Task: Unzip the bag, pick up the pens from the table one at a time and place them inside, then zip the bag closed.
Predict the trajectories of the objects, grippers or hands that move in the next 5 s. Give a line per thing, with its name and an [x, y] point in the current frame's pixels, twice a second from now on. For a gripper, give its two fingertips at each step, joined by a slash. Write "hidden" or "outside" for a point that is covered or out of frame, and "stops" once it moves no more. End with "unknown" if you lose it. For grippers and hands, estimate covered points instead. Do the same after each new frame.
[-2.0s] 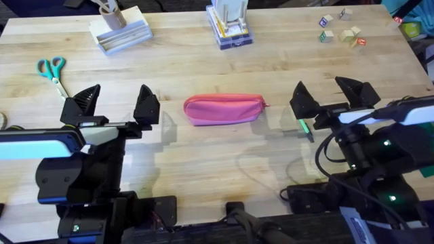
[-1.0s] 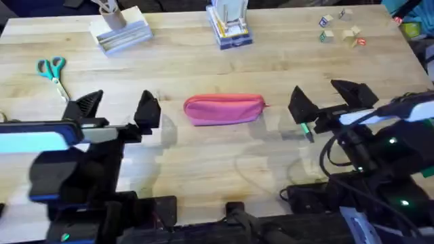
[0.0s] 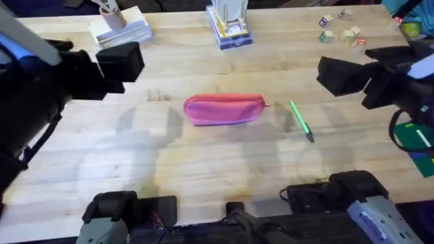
robot's left gripper: [70, 38]/[125, 40] [139, 68]/[172, 99] [154, 71]/[176, 113] [170, 85]/[179, 122] [182, 84]/[187, 116] [191, 87]/[195, 115] [192, 88]/[196, 113] [194, 100]/[194, 101] stops
robot's right gripper: [325, 55]/[369, 48] [325, 56]/[368, 49] [324, 57]/[369, 49] [324, 57]/[369, 49] [324, 57]/[369, 49] [322, 57]/[366, 49] [322, 57]/[366, 49] [321, 62]/[363, 54] [319, 63]/[360, 55] [309, 71]/[348, 58] [282, 96]/[302, 65]

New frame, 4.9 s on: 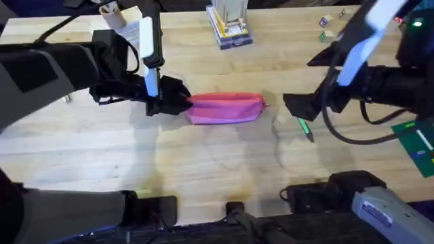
robot's right gripper: [283, 92]/[307, 63] [277, 109]/[284, 77] [270, 114]/[273, 82] [268, 115]/[270, 82] [264, 120]/[265, 91] [261, 120]/[261, 99] [260, 110]/[260, 110] [265, 86]/[265, 86] [251, 85]/[251, 85] [230, 89]/[230, 89] [214, 86]/[214, 86]

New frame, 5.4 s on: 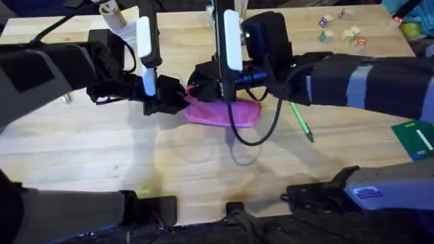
robot's left gripper: [192, 99]/[192, 99] [192, 99]/[192, 99] [192, 95]/[193, 103] [189, 86]/[194, 114] [166, 59]/[176, 93] stops
robot's right gripper: [185, 88]/[185, 88] [192, 103]/[192, 65] [217, 98]/[224, 56] [222, 94]/[232, 53] [230, 83]/[244, 41] [238, 99]/[249, 60] [242, 81]/[242, 79] [226, 91]/[226, 91] [222, 102]/[222, 102] [219, 94]/[219, 94] [223, 102]/[223, 102]

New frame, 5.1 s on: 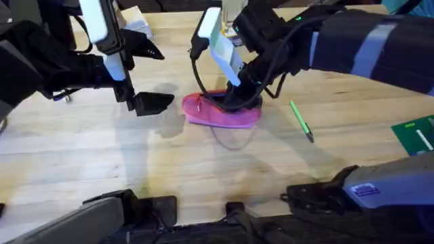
robot's right gripper: [222, 105]/[222, 105] [218, 119]/[225, 93] [218, 118]/[225, 92] [233, 95]/[247, 63] [302, 80]/[335, 56] [312, 93]/[344, 80] [303, 96]/[333, 87] [292, 113]/[318, 105] [284, 116]/[309, 106] [287, 119]/[313, 110] [285, 118]/[310, 106]

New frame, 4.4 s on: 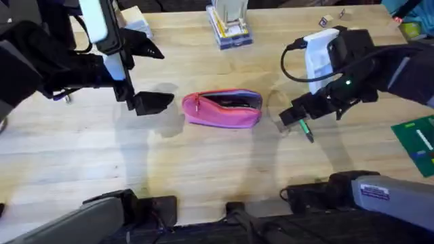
green pen: [302, 121] [302, 121] [302, 121] [289, 106] [276, 91] [262, 75] hidden hidden hidden hidden hidden
robot's right gripper: [286, 119]/[312, 109] [287, 119]/[312, 108] [284, 120]/[303, 110] [293, 113]/[293, 113] [294, 70]/[294, 70] [254, 68]/[254, 68] [230, 95]/[230, 95] [222, 101]/[222, 101] [219, 110]/[219, 94] [217, 112]/[221, 80] [208, 90]/[235, 68]

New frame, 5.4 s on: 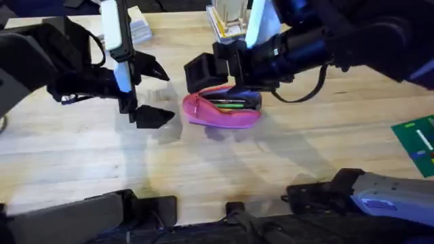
robot's left gripper: [169, 77]/[176, 108] [176, 85]/[178, 115] [178, 84]/[179, 114] [178, 84]/[180, 114] [178, 84]/[180, 114] [178, 84]/[180, 114] [178, 83]/[180, 113] [181, 76]/[184, 108] [192, 76]/[193, 108] [194, 77]/[196, 106] [197, 92]/[197, 96]
robot's right gripper: [194, 87]/[228, 88] [183, 97]/[222, 102] [178, 100]/[216, 104] [177, 102]/[207, 105] [190, 96]/[201, 98] [197, 97]/[198, 97] [196, 91]/[197, 91] [197, 86]/[197, 86] stops

